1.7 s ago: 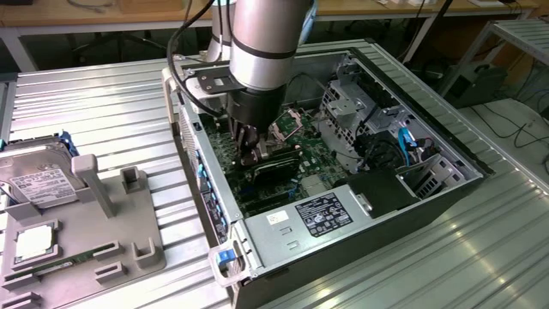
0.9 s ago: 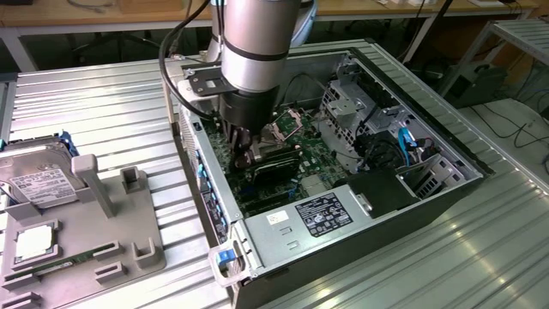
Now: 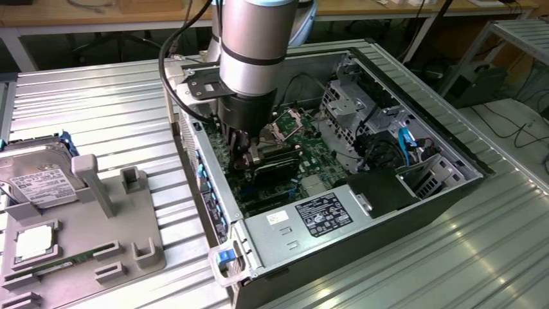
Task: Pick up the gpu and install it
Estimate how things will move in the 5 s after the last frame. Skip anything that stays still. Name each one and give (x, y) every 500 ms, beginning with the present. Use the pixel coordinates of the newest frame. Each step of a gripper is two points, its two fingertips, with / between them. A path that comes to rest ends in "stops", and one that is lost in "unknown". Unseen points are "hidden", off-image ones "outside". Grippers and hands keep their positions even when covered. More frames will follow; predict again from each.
gripper: (236, 173)/(236, 173) (235, 173)/(236, 173) (236, 168)/(236, 168) (236, 165)/(237, 165) (237, 159)/(237, 159) (234, 161)/(234, 161) (234, 165)/(234, 165) (231, 168)/(231, 168) (234, 174)/(234, 175) (234, 177)/(234, 177) (231, 178)/(231, 179)

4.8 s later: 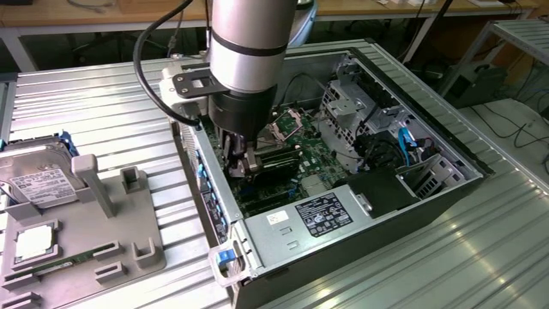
gripper: (231, 178)/(231, 178) (230, 178)/(230, 178) (229, 175)/(229, 175) (231, 176)/(231, 176) (239, 173)/(239, 174) (241, 171)/(241, 172) (239, 167)/(240, 167) (239, 166)/(239, 166) (233, 161)/(233, 162) (226, 160)/(226, 160) (222, 162)/(222, 162)

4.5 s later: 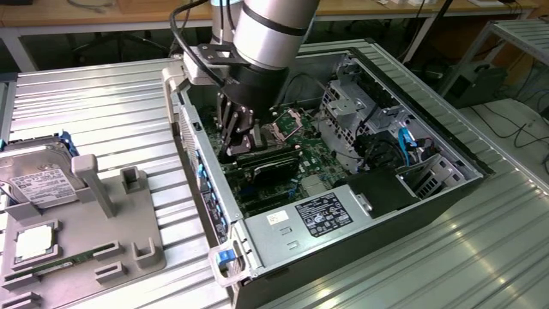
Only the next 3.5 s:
gripper: (226, 160)/(226, 160) (222, 162)/(222, 162) (219, 163)/(219, 164) (223, 163)/(223, 163) (230, 160)/(230, 160) (239, 160)/(239, 160) (247, 158)/(247, 159) (250, 157)/(250, 157)

